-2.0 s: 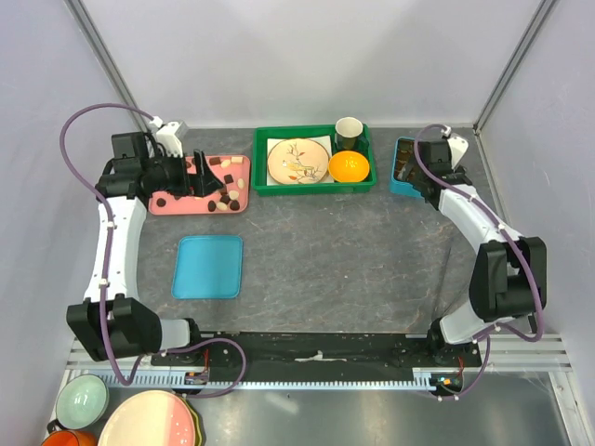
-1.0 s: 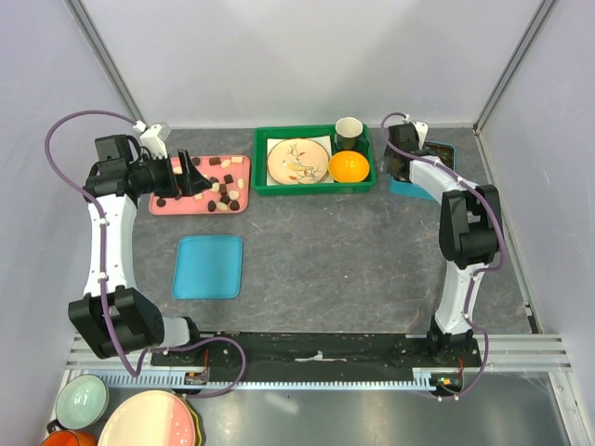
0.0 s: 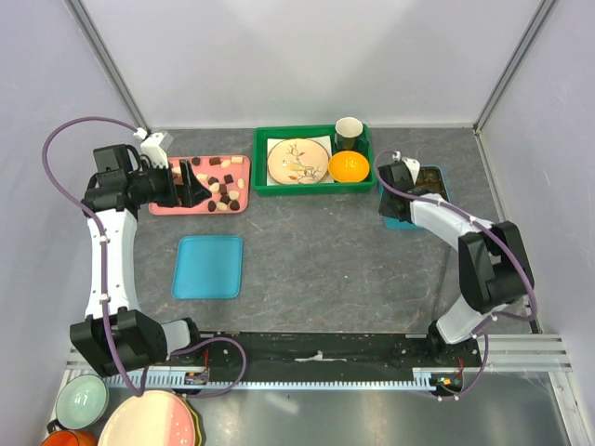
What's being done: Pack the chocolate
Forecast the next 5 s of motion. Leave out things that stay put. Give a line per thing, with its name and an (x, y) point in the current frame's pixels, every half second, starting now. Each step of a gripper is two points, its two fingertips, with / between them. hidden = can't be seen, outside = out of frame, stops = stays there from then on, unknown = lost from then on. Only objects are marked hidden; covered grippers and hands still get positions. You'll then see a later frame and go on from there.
blue chocolate box with compartments: (416, 197) (384, 232) (338, 261) (330, 266) (328, 267) (328, 278) stops
robot's left gripper: (185, 191)/(210, 193) (183, 193)/(209, 196) (182, 195)/(208, 199) (182, 197)/(208, 202) (181, 217)/(208, 222) (171, 209)/(199, 212) (181, 208)/(208, 213) (167, 210)/(194, 213) (169, 242)/(190, 248) (156, 258)/(178, 265) (154, 256)/(175, 263)
robot's right gripper: (389, 211)/(392, 211) (355, 248)/(357, 248) (305, 284)/(308, 284) (290, 251)/(303, 252) (326, 205)/(333, 205) (343, 237)/(347, 238) (307, 186)/(319, 187) (247, 174)/(256, 173) (248, 208)/(258, 205) stops

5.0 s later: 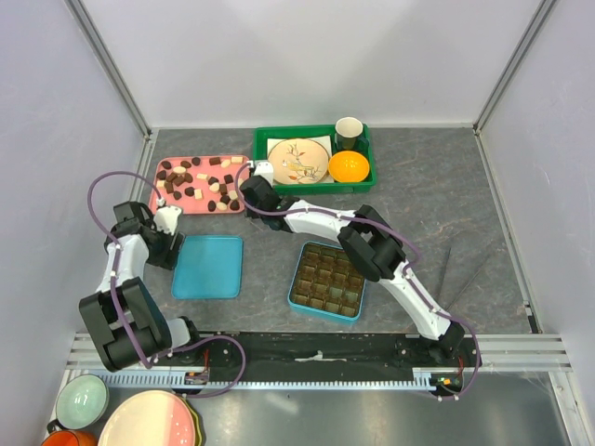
pink tray of chocolates: (200, 185) (200, 185) (200, 185) (200, 185) (200, 185) (201, 188) (204, 207) (205, 227) (211, 235) (222, 235) (232, 236)
blue square lid: (207, 267) (207, 267) (207, 267) (195, 272) (188, 275) (187, 275) (189, 281) (189, 294) (189, 302) stops
robot's left gripper: (154, 256)/(175, 264) (155, 258)/(177, 265) (155, 265)/(176, 272) (143, 266)/(165, 273) (132, 273)/(155, 280) (109, 255)/(141, 263) (106, 248)/(139, 255) (112, 256)/(143, 262) (111, 240)/(142, 245) (140, 229)/(169, 235) (134, 213)/(165, 220)
robot's right gripper: (249, 206)/(258, 204) (248, 208)/(257, 207) (244, 207)/(257, 205) (235, 194)/(249, 194) (242, 202)/(256, 201) (244, 209)/(255, 207) (253, 229)/(260, 227) (249, 251)/(255, 250) (258, 264)/(266, 263) (269, 259)/(280, 258) (285, 256)/(298, 254)

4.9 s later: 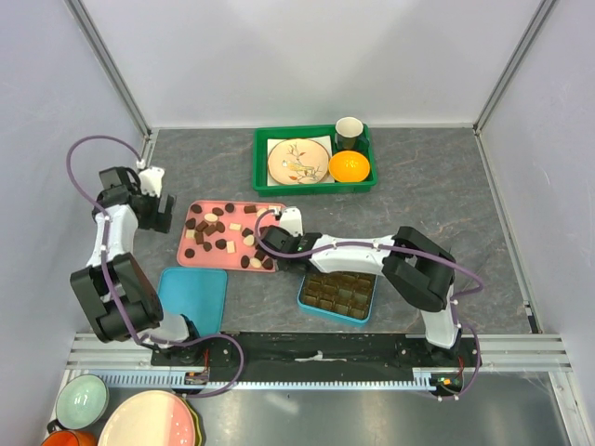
blue chocolate box with compartments: (338, 283) (338, 283) (338, 283) (338, 283) (346, 287) (346, 294) (346, 308) (346, 313) stops
pink tray of chocolates: (232, 236) (233, 236) (237, 236) (254, 236) (265, 238) (266, 238) (266, 238) (266, 238) (267, 236) (281, 233) (299, 231)
robot's left gripper: (139, 219)/(168, 225) (141, 232)/(169, 238) (157, 224)/(183, 234) (178, 217)/(203, 231) (190, 218)/(213, 233) (190, 220)/(213, 235) (189, 221)/(213, 236) (189, 221)/(213, 236) (190, 221)/(213, 236) (203, 219)/(225, 236) (225, 213)/(245, 231)
robot's right gripper: (284, 258)/(297, 256) (304, 229)/(320, 227) (365, 255)/(380, 256) (386, 274)/(400, 277) (381, 236)/(394, 238) (351, 247)/(357, 247) (340, 265)/(345, 265) (315, 249)/(322, 248) (319, 252)/(321, 252) (336, 237)/(337, 237) (352, 239)/(365, 240)

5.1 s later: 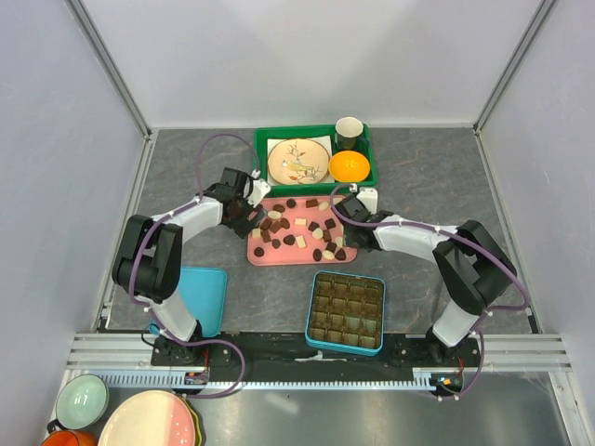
blue chocolate box with compartments: (346, 313) (346, 313) (346, 313) (344, 313) (333, 309) (309, 295) (302, 298) (302, 296) (303, 295) stops
robot's left gripper: (225, 213)/(246, 231) (216, 207)/(239, 226) (210, 212)/(234, 232) (210, 213)/(234, 233) (211, 214)/(235, 234) (211, 221)/(235, 241) stops
robot's right gripper: (353, 239)/(367, 240) (385, 241)/(398, 244) (386, 279)/(398, 281) (376, 289)/(386, 290) (359, 286)/(364, 286) (337, 272)/(339, 272) (329, 275)/(341, 274) (332, 271)/(341, 271) (331, 272)/(339, 272) (330, 270)/(341, 271) (361, 242)/(381, 249)

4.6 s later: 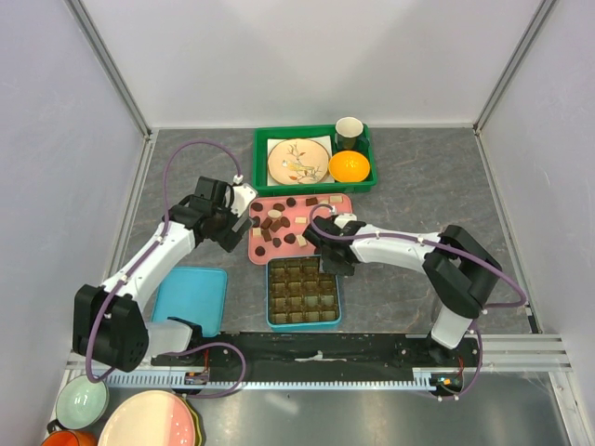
metal tongs: (454, 282) (454, 282) (454, 282) (440, 271) (418, 258) (401, 254) (399, 254) (383, 258) (350, 265) (317, 272) (305, 272)
robot's left gripper: (210, 221)/(234, 241) (209, 219)/(233, 239) (216, 222)/(239, 242) (223, 222)/(245, 242) (219, 226)/(241, 246) (216, 225)/(238, 245) (213, 219)/(236, 240) (212, 217)/(235, 238) (224, 208)/(242, 242) (239, 247)/(240, 287) (251, 251)/(247, 279)
robot's right gripper: (330, 270)/(343, 271) (377, 235)/(397, 243) (442, 259)/(461, 270) (439, 265)/(446, 269) (402, 239)/(403, 240) (391, 243)/(406, 244) (386, 252)/(391, 252) (391, 254)/(391, 254) (349, 230)/(349, 230) (313, 284)/(313, 284) (309, 289)/(309, 289)

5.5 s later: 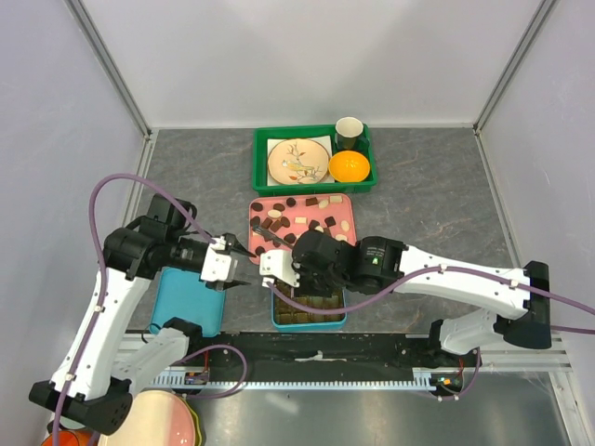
metal tongs: (304, 266) (301, 259) (301, 259) (306, 262) (311, 211) (296, 160) (283, 152) (283, 155) (286, 157) (289, 160) (291, 160)
robot's left gripper: (257, 257)/(251, 283) (259, 259)/(255, 276) (261, 271)/(259, 276) (265, 276)/(265, 276) (276, 235)/(276, 235) (264, 185)/(264, 185) (252, 180)/(252, 180) (254, 184)/(254, 184) (255, 191)/(255, 191) stops
robot's right gripper: (304, 283)/(304, 283) (297, 278)/(297, 278) (297, 278)/(297, 278) (300, 277)/(302, 264) (322, 231)/(351, 196) (326, 197)/(357, 180) (314, 156)/(323, 147) (311, 164)/(316, 154) (311, 156)/(317, 149) (297, 157)/(302, 151) (289, 160)/(293, 156)

